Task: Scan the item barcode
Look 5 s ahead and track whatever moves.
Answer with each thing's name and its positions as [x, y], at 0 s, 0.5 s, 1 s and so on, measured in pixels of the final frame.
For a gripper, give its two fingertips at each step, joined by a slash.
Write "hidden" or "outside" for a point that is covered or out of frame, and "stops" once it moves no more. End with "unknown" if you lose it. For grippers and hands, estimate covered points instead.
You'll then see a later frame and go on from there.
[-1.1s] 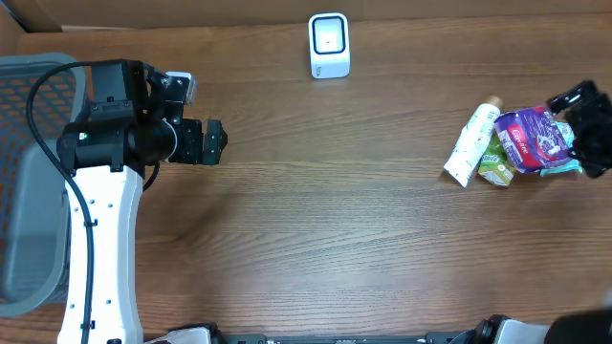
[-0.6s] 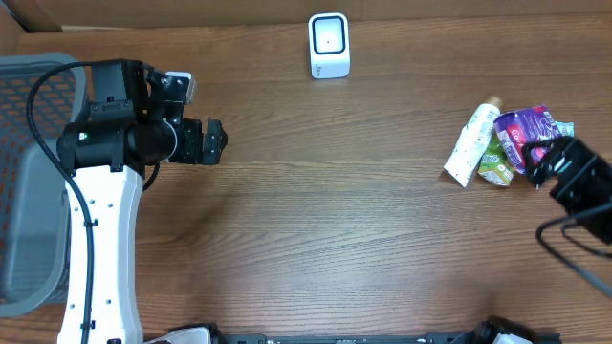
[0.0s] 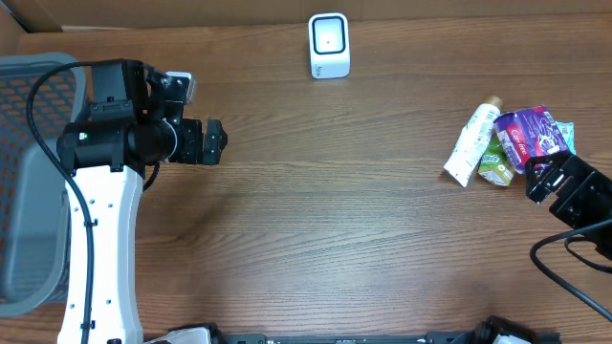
robot's left gripper: [173, 134]/[223, 139] [173, 134]/[223, 139] [173, 134]/[223, 139] [173, 134]/[223, 139] [173, 134]/[223, 139] [173, 134]/[223, 139] [171, 144]/[222, 150] [163, 160]/[219, 168] [169, 183]/[225, 191] [168, 188]/[225, 195] [180, 197]/[232, 205]
robot's right gripper: [526, 162]/[575, 192] [478, 154]/[536, 152] [463, 180]/[517, 173] [453, 193]/[504, 187] stops

